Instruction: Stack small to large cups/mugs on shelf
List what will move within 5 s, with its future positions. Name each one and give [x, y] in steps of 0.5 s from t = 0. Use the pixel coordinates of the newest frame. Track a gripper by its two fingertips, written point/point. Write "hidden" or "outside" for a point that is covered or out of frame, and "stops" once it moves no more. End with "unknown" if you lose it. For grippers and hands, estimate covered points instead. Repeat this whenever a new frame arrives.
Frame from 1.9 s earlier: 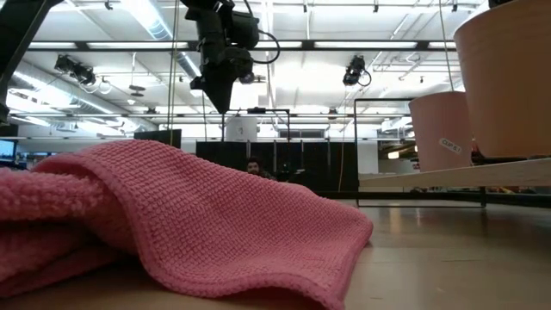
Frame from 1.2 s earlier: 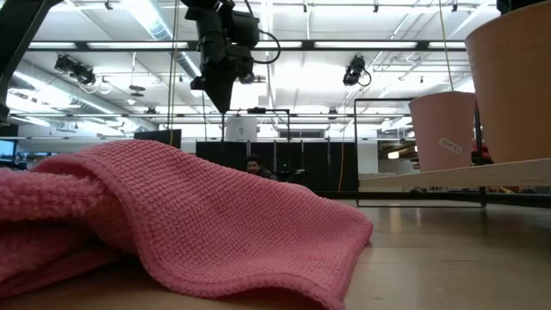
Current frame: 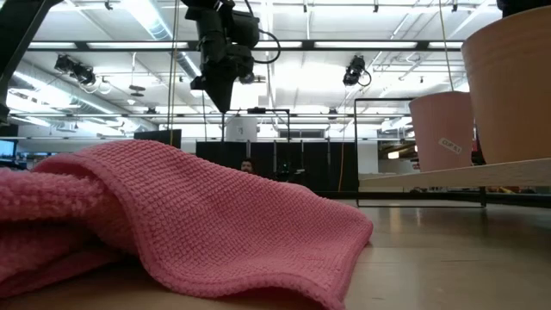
robot's left gripper: [222, 111]/[226, 109] [199, 99]/[202, 96] [171, 25]/[174, 20] outside outside outside outside outside outside outside outside
robot's right gripper: [504, 53]/[506, 59] [485, 16]/[487, 24] [464, 11]/[466, 18] outside stops

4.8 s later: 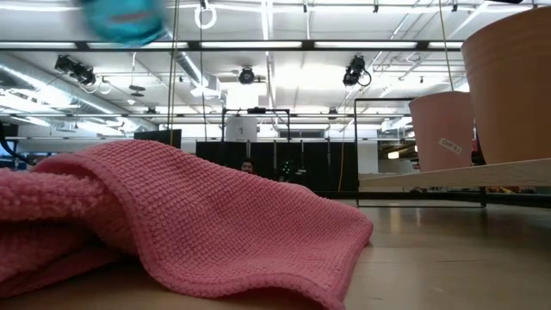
blue faceted tumbler: [119, 7] [231, 25] [288, 64] [306, 110] [308, 126] [306, 136] [307, 138] stops
robot's left gripper: outside outside [266, 51]/[266, 51] [279, 80]/[279, 80] [285, 97]/[285, 97] [285, 101]/[286, 101] [284, 109]/[285, 109] [285, 106]/[292, 102] [281, 85]/[290, 78] [258, 64]/[265, 60] [221, 53]/[226, 51]
robot's right gripper: outside outside outside outside outside/[440, 1] outside/[439, 1] outside/[439, 0] outside/[440, 0] outside outside [355, 7]/[357, 14]

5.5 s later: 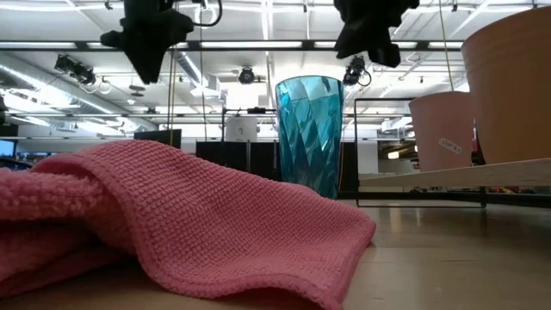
blue faceted tumbler: [310, 139] [310, 139] [310, 139] [311, 138] [313, 138] [314, 137] [316, 126] [304, 89] hidden hidden hidden
robot's left gripper: [147, 83]/[153, 82] [154, 104]/[160, 103] [158, 104]/[164, 102] [160, 104]/[166, 102] [161, 104]/[167, 102] [163, 103]/[169, 102] [164, 103]/[168, 102] [164, 103]/[169, 102] [169, 102]/[173, 101] [176, 101]/[180, 99] [177, 101]/[180, 100]
robot's right gripper: [331, 53]/[334, 60] [324, 49]/[326, 56] [330, 75]/[335, 83] [327, 89]/[335, 99] [328, 99]/[337, 108] [327, 104]/[336, 113] [331, 108]/[333, 110] [326, 90]/[326, 91] [344, 7]/[344, 8] outside outside

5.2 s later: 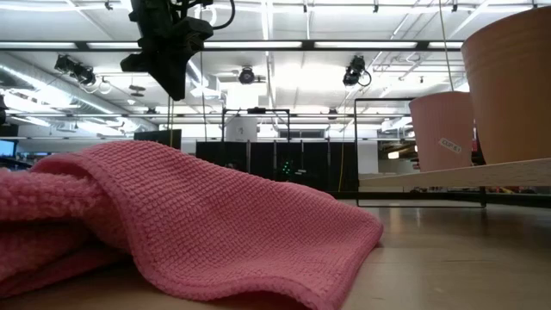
robot's left gripper: [177, 101]/[181, 99] [178, 101]/[180, 100] [178, 101]/[180, 100] [178, 101]/[180, 100] [178, 101]/[180, 100] [178, 101]/[180, 100] [178, 101]/[180, 100] [178, 101]/[180, 100] [178, 101]/[180, 100] [178, 101]/[179, 100] [195, 51]/[197, 48]

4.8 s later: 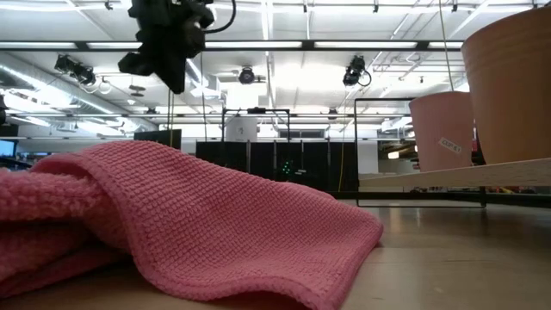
robot's left gripper: [177, 96]/[180, 94] outside outside outside outside outside outside outside outside outside outside
robot's right gripper: outside outside outside outside outside outside outside [414, 14]/[417, 15] outside outside [459, 33]/[463, 35]

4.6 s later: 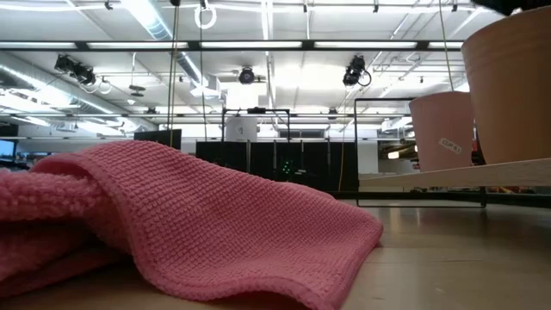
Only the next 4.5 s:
robot's left gripper: outside outside [208, 12]/[208, 10] [183, 28]/[183, 27] [155, 30]/[155, 28] [158, 45]/[158, 44] [159, 53]/[159, 52] [159, 68]/[160, 67] [154, 33]/[154, 32] [139, 3]/[138, 1]
robot's right gripper: outside [457, 38]/[461, 40] [459, 36]/[463, 37] [461, 32]/[465, 33] [455, 51]/[459, 52] [460, 62]/[464, 64] [458, 73]/[462, 75] [457, 77]/[461, 79] [458, 76]/[461, 78] [459, 63]/[463, 65]

